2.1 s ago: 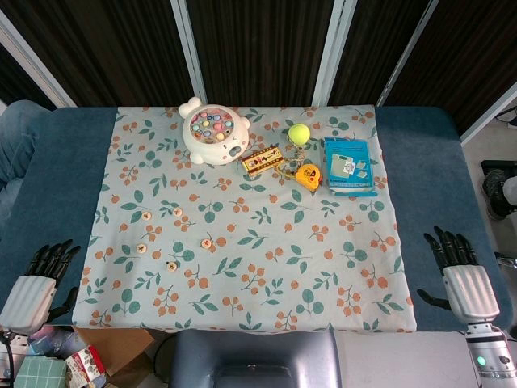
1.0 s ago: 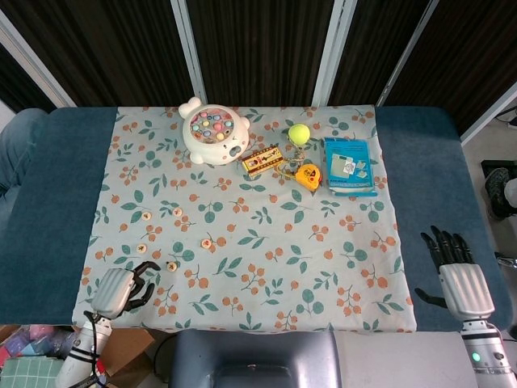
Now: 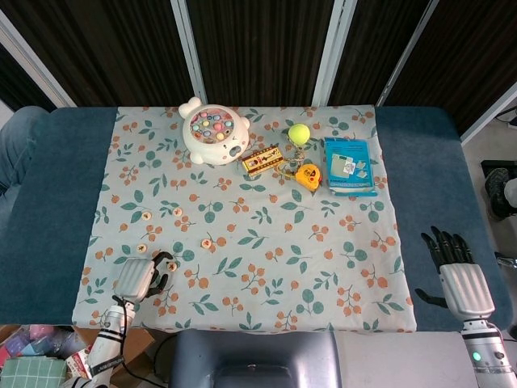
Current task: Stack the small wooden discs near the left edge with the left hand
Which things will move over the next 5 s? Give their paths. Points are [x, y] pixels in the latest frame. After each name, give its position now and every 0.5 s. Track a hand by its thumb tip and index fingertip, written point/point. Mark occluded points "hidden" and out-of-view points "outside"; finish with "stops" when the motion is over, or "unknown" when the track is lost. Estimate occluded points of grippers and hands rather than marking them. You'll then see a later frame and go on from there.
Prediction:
small wooden disc with dark character: [172, 266] [172, 266] [172, 266] [172, 266] [159, 255] [141, 243] [141, 247] stops
left robot hand: [166, 275]/[172, 258] [168, 274]/[173, 258] [169, 273]/[175, 261] [170, 272]/[176, 262] [159, 262]/[162, 251] [140, 249]/[143, 238] [140, 253]/[142, 242] [139, 253]/[142, 242] [139, 253]/[142, 242] [140, 252]/[144, 240] [153, 250]/[157, 236]

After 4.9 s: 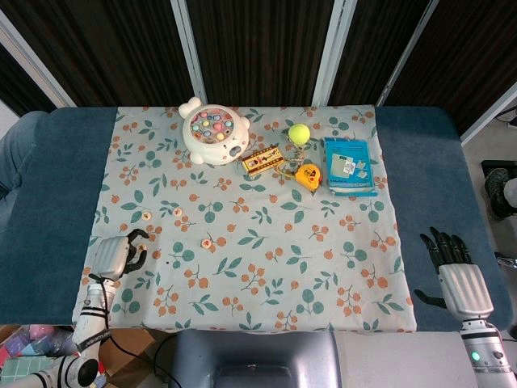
small wooden disc with red character: [206, 243] [206, 243] [206, 243] [206, 243] [206, 245] [210, 248] [211, 250] [211, 251] [208, 247] [160, 234] [149, 240]
left robot hand: [145, 251]/[148, 237] [187, 250]/[191, 234] [199, 249]/[204, 234] [202, 251]/[207, 236] [202, 250]/[205, 239] [206, 253]/[209, 243] [208, 255]/[212, 244] [209, 256]/[213, 246] [207, 253]/[211, 242] [160, 241]/[162, 229] [149, 245]/[152, 234]

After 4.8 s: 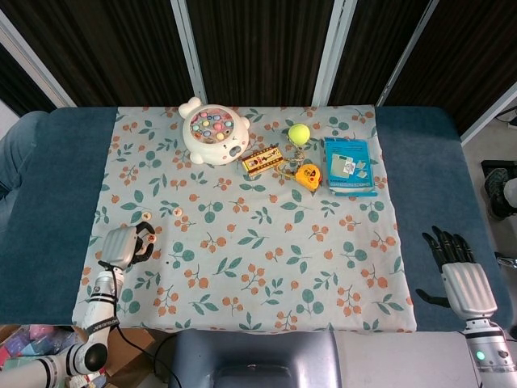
small wooden disc with red character: [151, 238] [146, 242] [144, 243] stops
left robot hand: [151, 244]/[153, 233] [145, 247]/[149, 236] [143, 249]/[146, 238] [140, 250]/[143, 240] [140, 251]/[143, 241] [140, 251]/[143, 238] [140, 232]/[142, 217] [146, 219]/[148, 204] [147, 221]/[149, 206] [147, 222]/[148, 209] [148, 222]/[149, 211]

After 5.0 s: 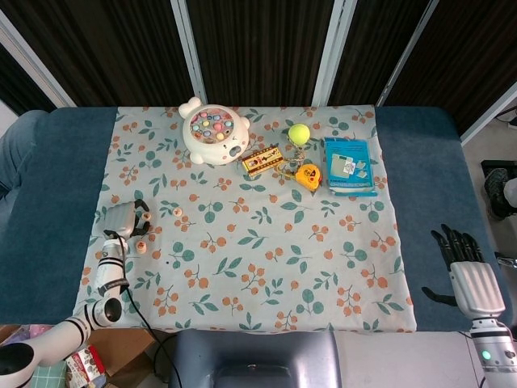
small wooden disc with dark character: [146, 216] [146, 217] [148, 213] [150, 237] [142, 241] [141, 242] [141, 243] [141, 243] [141, 243] hidden hidden
left robot hand: [148, 222]/[149, 211] [148, 222]/[149, 213] [149, 218]/[149, 208] [150, 242]/[153, 231] [142, 247]/[145, 235] [141, 247]/[143, 237] [140, 248]/[143, 236] [148, 236]/[151, 219] [163, 220]/[165, 204] [174, 217]/[176, 202] [179, 218]/[180, 205]

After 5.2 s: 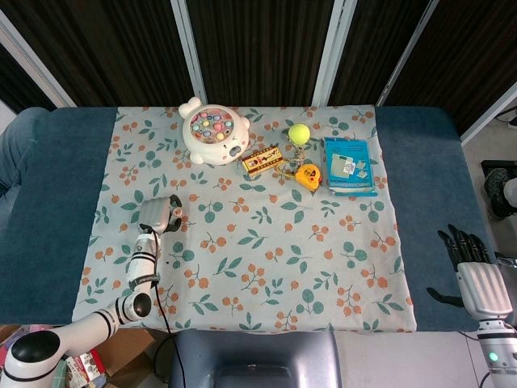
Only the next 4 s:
small wooden disc with red character: [178, 212] [178, 213] [177, 213] [170, 217] [153, 230] [143, 237] [140, 240] stops
left robot hand: [179, 218]/[181, 206] [179, 219]/[180, 208] [178, 218]/[179, 208] [171, 223]/[172, 212] [153, 237]/[155, 225] [142, 242]/[145, 231] [139, 245]/[142, 234] stops
right robot hand: [427, 289]/[439, 231] [428, 289]/[439, 231] [427, 289]/[438, 231] [424, 290]/[434, 233] [418, 292]/[426, 235] stops

